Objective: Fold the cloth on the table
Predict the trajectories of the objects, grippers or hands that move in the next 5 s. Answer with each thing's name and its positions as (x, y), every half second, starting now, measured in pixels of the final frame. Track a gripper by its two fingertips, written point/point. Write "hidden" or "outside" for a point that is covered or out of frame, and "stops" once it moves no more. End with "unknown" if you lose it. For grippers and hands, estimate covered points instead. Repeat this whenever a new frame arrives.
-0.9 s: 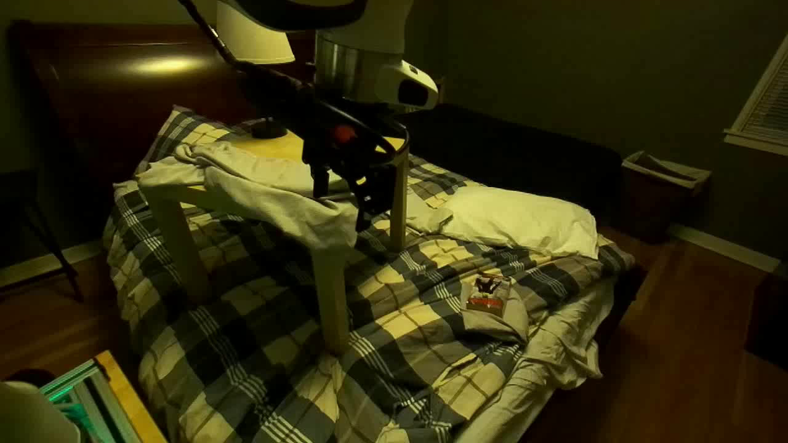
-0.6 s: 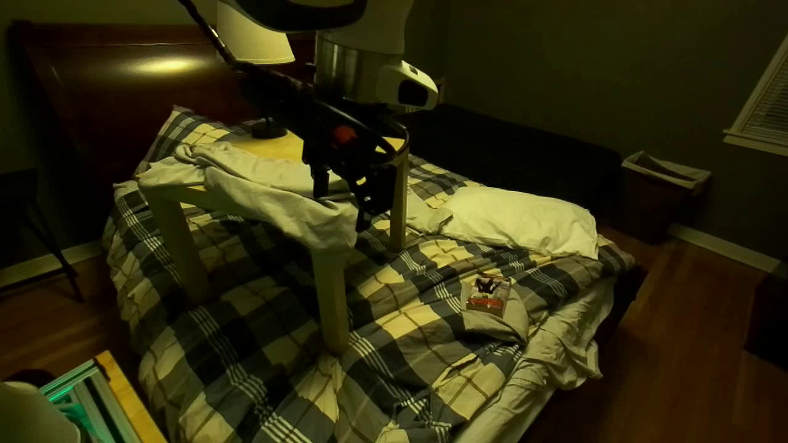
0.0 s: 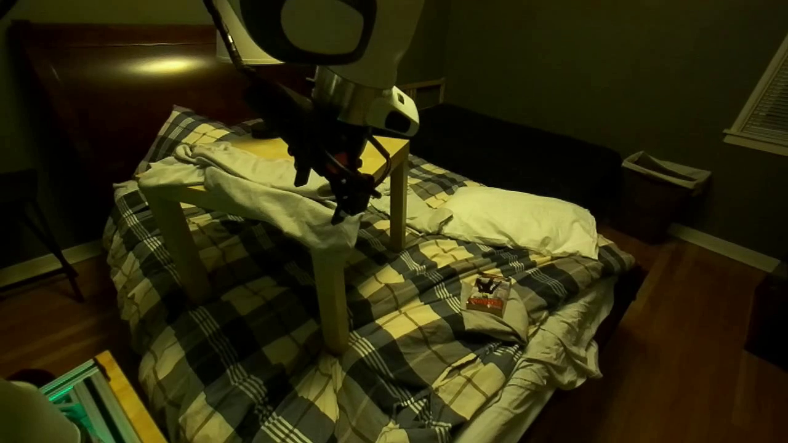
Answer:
light grey cloth: (259, 190) (259, 190) (259, 190) (259, 190) (259, 190) (259, 189) (262, 187) (274, 176) (297, 156) (321, 151) (345, 146)
gripper: (336, 223)/(302, 188) (325, 226)/(293, 192) (341, 235)/(311, 204) (373, 241)/(347, 211) (357, 248)/(337, 215) (351, 231)/(343, 213) (346, 202)/(346, 202) (344, 163)/(344, 163) (378, 102)/(377, 102) (422, 96)/(422, 96) (442, 76)/(442, 76)

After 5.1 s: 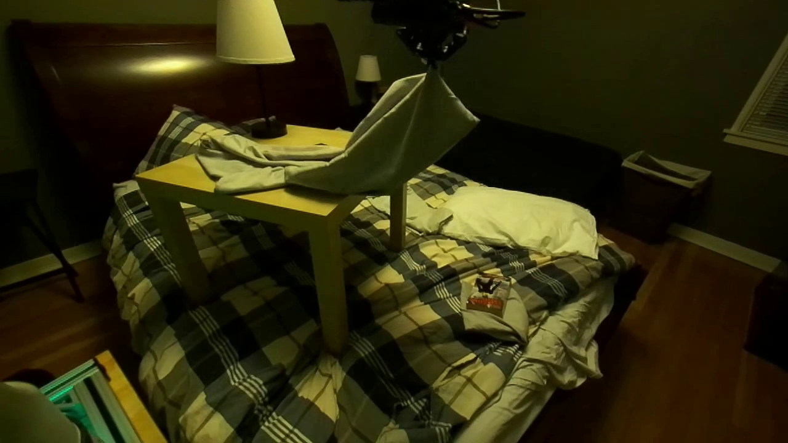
light grey cloth: (348, 145) (314, 136) (277, 136) (269, 136) (239, 134) (222, 136) (224, 143) (230, 152) (230, 157) stops
gripper: (432, 74)/(432, 74) (311, 53)/(310, 53) (222, 53)/(222, 53) (224, 53)/(224, 53) (173, 44)/(172, 44) (158, 50)/(157, 50) (193, 77)/(192, 77) (204, 93)/(204, 93) (196, 117)/(188, 118) (209, 85)/(178, 86) (273, 58)/(232, 61)

